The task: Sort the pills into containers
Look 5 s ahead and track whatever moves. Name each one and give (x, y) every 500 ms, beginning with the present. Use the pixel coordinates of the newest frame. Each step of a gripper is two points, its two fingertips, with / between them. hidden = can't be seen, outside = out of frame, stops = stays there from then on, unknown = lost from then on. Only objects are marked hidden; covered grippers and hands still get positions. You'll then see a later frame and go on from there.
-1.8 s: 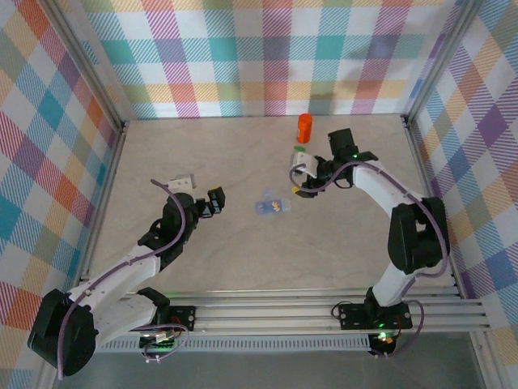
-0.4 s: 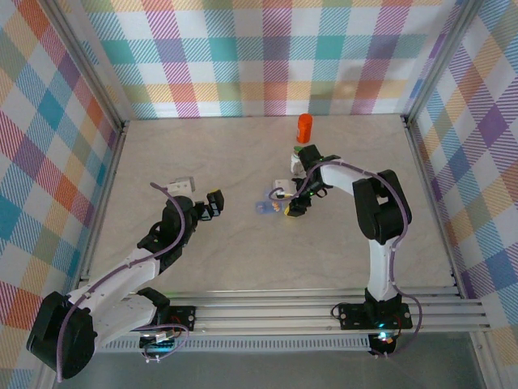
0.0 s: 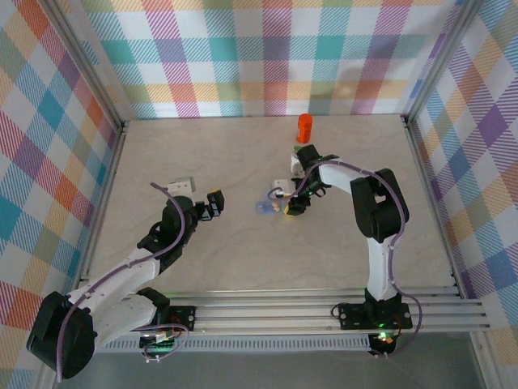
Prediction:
blue translucent pill organizer: (271, 207) (270, 207) (270, 207) (271, 206) (272, 206) (274, 207) (277, 207) (281, 209) (283, 211) stops
robot's right gripper: (285, 212)/(283, 199) (285, 210)/(283, 198) (285, 210)/(283, 199) (286, 209)/(284, 200) (287, 208)/(286, 200) (290, 209)/(288, 201) (293, 209)/(292, 202) (298, 209)/(296, 201) (300, 209)/(299, 202) (302, 212)/(301, 205) (303, 213)/(301, 207)

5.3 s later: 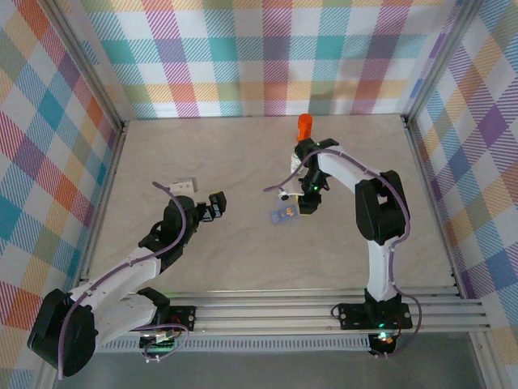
robot's left gripper: (190, 196)/(218, 192) (191, 196)/(218, 192) (191, 196)/(218, 192) (191, 196)/(218, 192) (191, 196)/(218, 192) (191, 196)/(218, 192) (193, 199)/(220, 195) (221, 188)/(241, 186) (229, 188)/(247, 186) (232, 186)/(250, 185) (242, 168)/(260, 167)
robot's right gripper: (302, 213)/(300, 206) (303, 211)/(301, 205) (303, 216)/(301, 210) (305, 219)/(303, 213) (305, 217)/(303, 210) (298, 217)/(297, 206) (295, 211)/(296, 196) (294, 191)/(306, 184) (299, 195)/(312, 192) (295, 205)/(307, 203) (301, 186)/(314, 185)

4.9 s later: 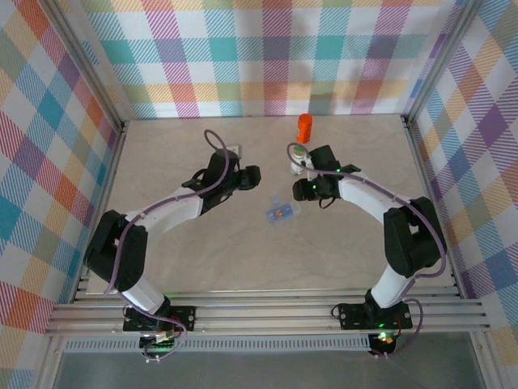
robot's left gripper: (238, 173)/(256, 172) (261, 151)/(277, 150) (278, 150)/(290, 147) (277, 161)/(288, 158) (281, 147)/(291, 143) (288, 150)/(296, 147) (291, 153)/(295, 152) (291, 154)/(295, 153) (288, 149)/(295, 148) (262, 157)/(270, 156) (257, 191)/(265, 190)
robot's right gripper: (298, 193)/(311, 192) (312, 159)/(324, 160) (304, 142)/(315, 144) (302, 150)/(312, 152) (301, 151)/(311, 151) (301, 151)/(311, 152) (300, 153)/(309, 154) (300, 153)/(309, 155) (302, 145)/(313, 148) (307, 173)/(319, 175) (288, 205)/(300, 205)

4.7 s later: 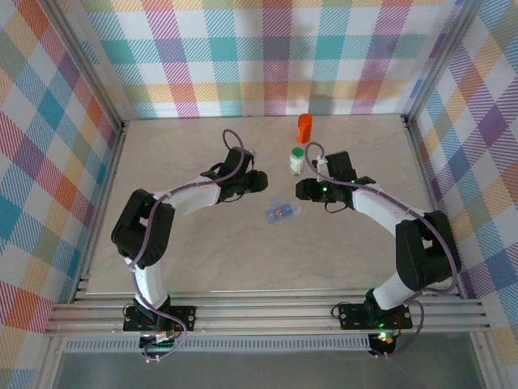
robot's left gripper: (256, 182)/(264, 181) (258, 194)/(265, 193) (266, 201)/(273, 200) (267, 201)/(274, 201) (260, 205)/(267, 205) (264, 209)/(270, 209) (269, 214)/(276, 213) (271, 216)/(279, 215) (261, 209)/(272, 206) (265, 201)/(279, 197) (267, 200)/(278, 197)
robot's right gripper: (298, 191)/(309, 192) (288, 206)/(300, 207) (288, 206)/(300, 206) (289, 206)/(301, 206) (286, 207)/(297, 208) (282, 206)/(292, 208) (282, 208)/(289, 211) (285, 206)/(292, 210) (286, 202)/(299, 203) (277, 211)/(293, 208) (278, 213)/(294, 209)

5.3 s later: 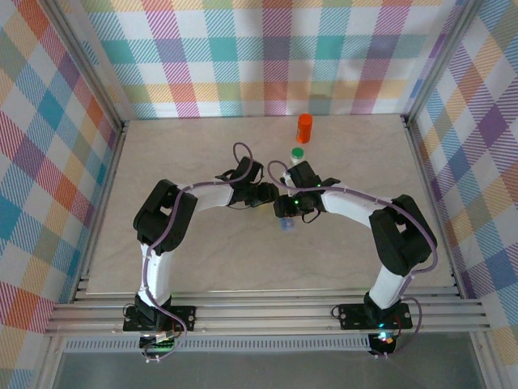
blue translucent pill organizer: (286, 216) (287, 216) (287, 215) (287, 215) (287, 214) (281, 212) (278, 209) stops
robot's left gripper: (268, 200)/(278, 198) (268, 201)/(278, 198) (268, 200)/(278, 198) (272, 203)/(283, 199) (277, 204)/(284, 202) (276, 200)/(282, 198) (272, 196)/(279, 195) (256, 181)/(272, 178) (153, 198)/(184, 191) (146, 209)/(174, 201) (160, 194)/(187, 190)
robot's right gripper: (278, 210)/(289, 209) (285, 212)/(297, 211) (288, 213)/(300, 213) (287, 213)/(297, 214) (289, 214)/(293, 215) (284, 214)/(286, 215) (280, 210)/(287, 212) (306, 178)/(326, 178) (342, 189)/(371, 190) (344, 188)/(372, 190) (338, 191)/(366, 189)

